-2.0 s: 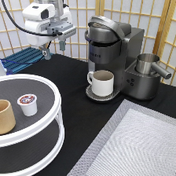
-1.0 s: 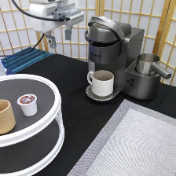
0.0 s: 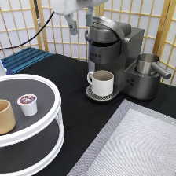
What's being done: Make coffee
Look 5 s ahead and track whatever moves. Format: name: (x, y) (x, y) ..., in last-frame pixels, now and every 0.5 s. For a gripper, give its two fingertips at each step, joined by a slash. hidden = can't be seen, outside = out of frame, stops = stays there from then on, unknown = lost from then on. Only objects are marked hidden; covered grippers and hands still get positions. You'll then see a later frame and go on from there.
gray coffee maker lid with silver handle: (105, 30) (105, 30) (106, 27) (107, 24) (108, 22) (109, 20) stops
white robot gripper: (75, 34)/(89, 26) (79, 36)/(92, 27) (83, 29)/(95, 21) (89, 21)/(101, 13) (91, 15)/(103, 9) (89, 11)/(102, 6) (87, 10)/(99, 5) (86, 5)/(99, 1) (78, 5)/(94, 1) (69, 7)/(89, 2) (59, 18)/(83, 12)

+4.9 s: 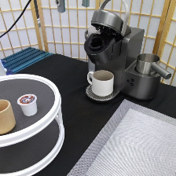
white robot gripper: (62, 12)/(86, 7) (47, 40)/(75, 34) (37, 60)/(67, 55) (31, 62)/(59, 63) (25, 63)/(51, 71) (18, 74)/(42, 85) (17, 86)/(39, 98) (15, 89)/(37, 101) (14, 92)/(35, 105) (15, 95)/(34, 107) (18, 96)/(34, 107)

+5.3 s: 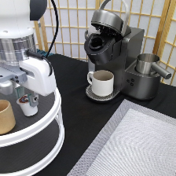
white coffee pod: (28, 105) (34, 93) (43, 65) (55, 48) (67, 33) (78, 27) (89, 21) (90, 26) (91, 32) (92, 37) (94, 40)
white robot gripper: (21, 98)/(33, 106) (26, 86)/(40, 92) (34, 61)/(50, 65) (45, 46)/(61, 47) (56, 32)/(72, 31) (67, 27)/(82, 25) (78, 21)/(93, 18) (80, 26)/(95, 24) (82, 31)/(96, 30) (83, 36)/(97, 36) (85, 40)/(99, 40)

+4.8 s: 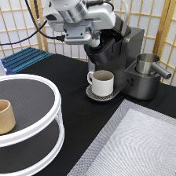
white coffee pod: (93, 40) (95, 41) (95, 42) (96, 42) (96, 42) (96, 42) (95, 42) (95, 42) (95, 42) (96, 41) hidden
gray coffee maker lid with silver handle: (109, 19) (109, 19) (109, 19) (109, 19) (109, 19) (109, 19) (109, 19) (110, 19) (110, 19) (108, 22) (106, 28)
white robot gripper: (84, 39)/(98, 39) (86, 40)/(100, 42) (88, 39)/(101, 44) (88, 39)/(102, 45) (84, 38)/(106, 46) (80, 39)/(102, 47) (81, 27)/(103, 34) (89, 9)/(110, 10) (93, 4)/(114, 3) (90, 16)/(111, 17) (87, 25)/(108, 28)

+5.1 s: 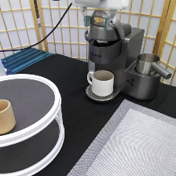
gray coffee maker lid with silver handle: (106, 28) (105, 30) (105, 30) (105, 30) (105, 30) (105, 30) (105, 33) (105, 35) (105, 34) stops
white robot gripper: (87, 26)/(107, 29) (82, 24)/(103, 29) (80, 5)/(101, 8) (83, 1)/(105, 3) (89, 2)/(111, 5) (91, 8)/(113, 12) (91, 19)/(113, 25) (94, 25)/(115, 31) (97, 21)/(119, 26) (97, 13)/(120, 17) (94, 14)/(117, 18)

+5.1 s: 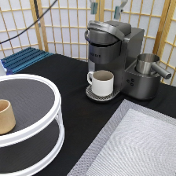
gray coffee maker lid with silver handle: (105, 33) (104, 37) (104, 37) (105, 36) stops
white robot gripper: (93, 14)/(116, 19) (88, 34)/(108, 43) (84, 46)/(104, 56) (82, 39)/(106, 47) (81, 26)/(110, 30) (85, 23)/(112, 23) (89, 26)/(110, 22) (94, 32)/(107, 23) (98, 30)/(107, 20) (97, 31)/(106, 22) (94, 37)/(103, 27)

